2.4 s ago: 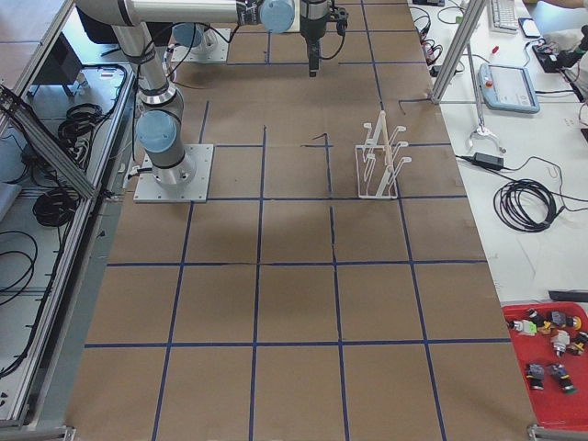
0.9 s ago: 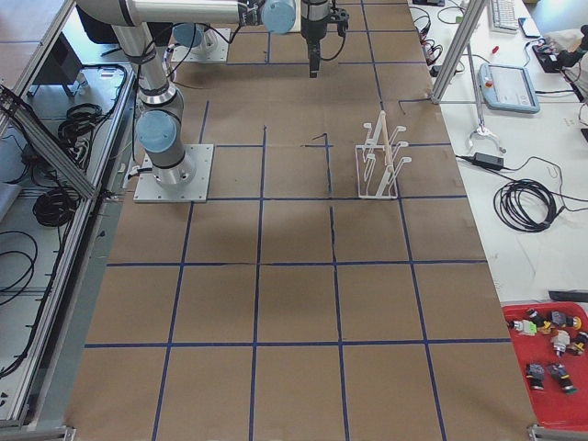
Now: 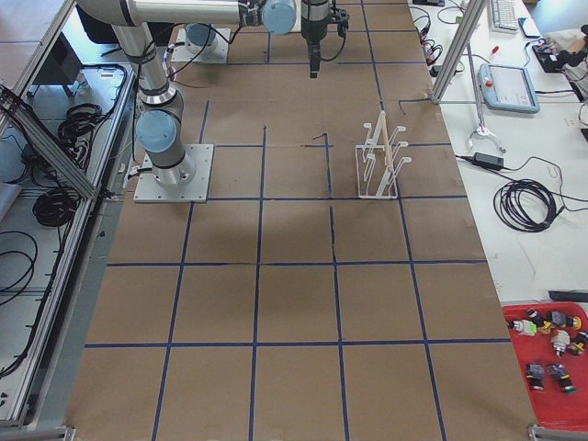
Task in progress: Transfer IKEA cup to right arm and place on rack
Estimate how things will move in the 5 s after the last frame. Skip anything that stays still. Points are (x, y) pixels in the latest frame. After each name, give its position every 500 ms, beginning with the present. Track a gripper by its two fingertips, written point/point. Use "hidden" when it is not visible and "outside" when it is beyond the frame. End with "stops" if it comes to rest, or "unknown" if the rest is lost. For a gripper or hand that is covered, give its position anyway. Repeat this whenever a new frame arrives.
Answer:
robot's left gripper: outside outside (316, 0)/(316, 10) (314, 12)/(313, 22) (311, 14)/(310, 24) (310, 15)/(310, 20) (314, 7)/(314, 8) outside outside outside outside
robot's right gripper: (312, 59)/(313, 77) (317, 59)/(319, 77) (325, 50)/(328, 72) (335, 30)/(332, 56) (336, 25)/(328, 51) (330, 13)/(324, 41) (330, 13)/(325, 40) (330, 13)/(326, 41) (332, 12)/(326, 39) (334, 14)/(328, 40) (335, 17)/(328, 43)

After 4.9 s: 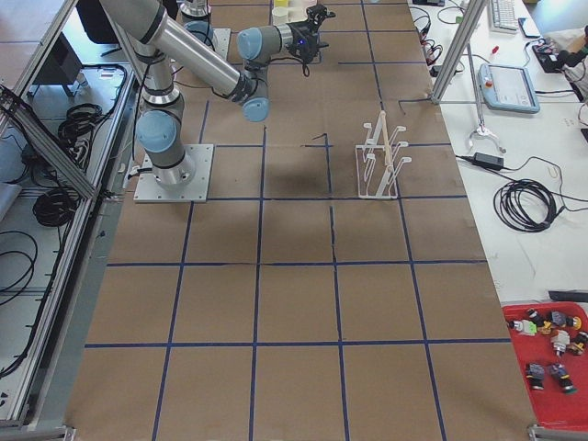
robot's left gripper: outside (338, 3)/(338, 3) (328, 14)/(327, 14) (327, 15)/(327, 15) (327, 15)/(327, 15) (328, 15)/(327, 15) (328, 16)/(327, 16) (328, 16)/(327, 16) (328, 16)/(327, 16) (328, 15)/(327, 15) (335, 14)/(327, 14)
robot's right gripper: (335, 17)/(328, 43) (335, 17)/(329, 43) (338, 21)/(331, 47) (335, 21)/(328, 46) (331, 20)/(322, 43) (335, 15)/(326, 37) (344, 10)/(334, 33) (350, 11)/(340, 34) (353, 12)/(342, 33) stops

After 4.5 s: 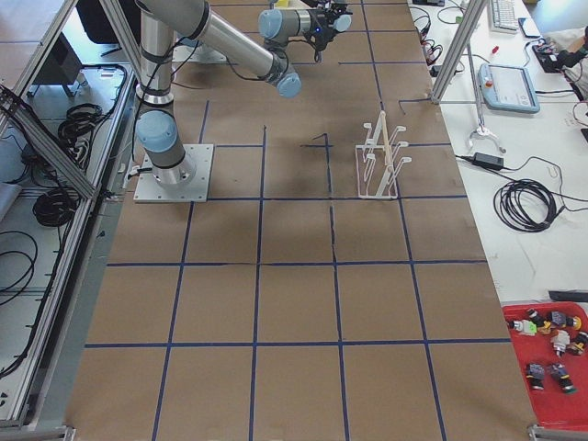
light blue cup: (340, 20) (339, 20) (342, 23) (354, 34) (370, 47) (387, 61) (398, 77) (405, 96) (411, 114) (406, 127) (400, 138)
robot's left gripper: (328, 15)/(327, 15) (335, 14)/(327, 14) (339, 8)/(322, 6) (338, 3)/(326, 2) outside outside/(360, 2) outside outside outside outside outside/(282, 4)
robot's right gripper: (352, 14)/(344, 29) (351, 14)/(344, 29) (352, 15)/(345, 30) (365, 26)/(357, 41) (385, 37)/(379, 55) (400, 51)/(397, 71) (418, 72)/(419, 89) (426, 101)/(427, 116) (423, 106)/(425, 121) (419, 108)/(420, 123) (414, 105)/(416, 127)

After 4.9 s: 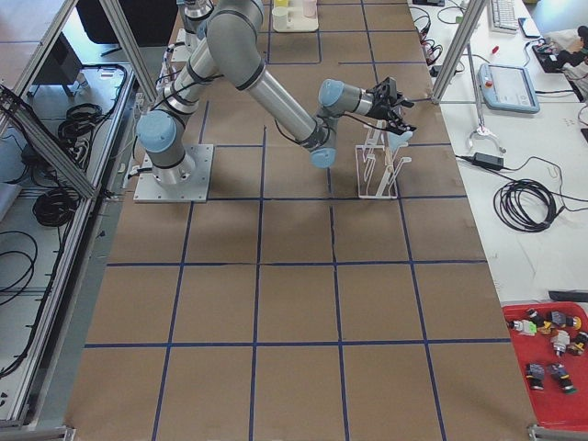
white cup: (280, 14) (280, 14) (280, 14) (280, 14) hidden hidden hidden hidden hidden hidden (343, 13)
robot's left gripper: outside/(282, 2) (285, 6)/(284, 17) (280, 14)/(280, 23) (277, 17)/(277, 24) (283, 11)/(283, 12) outside outside outside outside (339, 5)/(338, 5) (332, 13)/(332, 13)
robot's right gripper: (413, 106)/(415, 128) (418, 86)/(420, 109) (408, 50)/(409, 77) (383, 27)/(381, 57) (359, 14)/(355, 43) (347, 10)/(341, 37) stops

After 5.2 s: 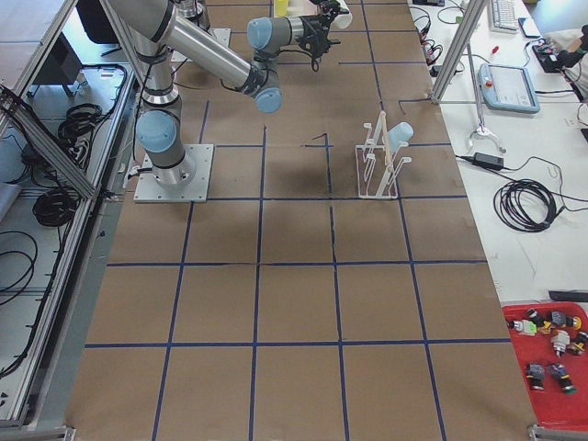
white cup: (341, 16) (340, 16) (338, 16) (338, 16) (339, 16) (339, 17) (339, 17) (340, 17) (346, 24) (364, 41) (386, 60)
robot's left gripper: (330, 14)/(329, 14) (328, 15)/(328, 15) (328, 15)/(328, 15) (328, 15)/(328, 15) (328, 15)/(328, 15) (328, 15)/(328, 15) (329, 15)/(327, 15) (334, 12)/(322, 12) (337, 2)/(320, 4) outside outside
robot's right gripper: (348, 15)/(340, 41) (346, 22)/(335, 46) (342, 14)/(329, 36) (343, 11)/(330, 33) (347, 8)/(334, 30) (348, 8)/(335, 29) (347, 11)/(337, 27) (347, 10)/(337, 26) (352, 14)/(343, 30) (373, 31)/(365, 50) (392, 51)/(388, 73)

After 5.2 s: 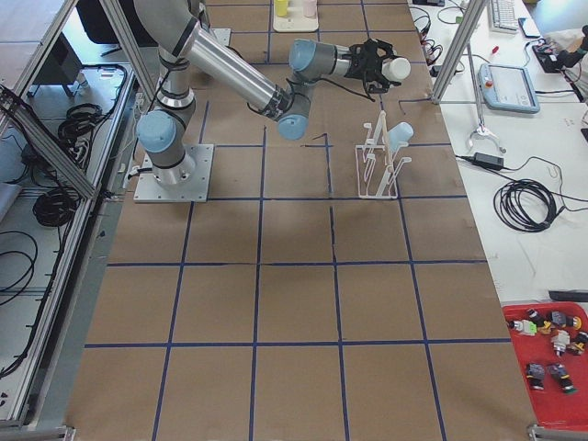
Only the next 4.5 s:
white cup: (396, 70) (404, 99) (412, 128) (415, 151) (407, 160) (402, 168) stops
robot's right gripper: (405, 63)/(402, 86) (424, 104)/(423, 124) (428, 129)/(429, 147) (420, 140)/(422, 157) (416, 140)/(417, 161) (420, 134)/(421, 158) (415, 121)/(415, 146) (392, 105)/(390, 129) (359, 78)/(358, 99) (327, 54)/(325, 75)

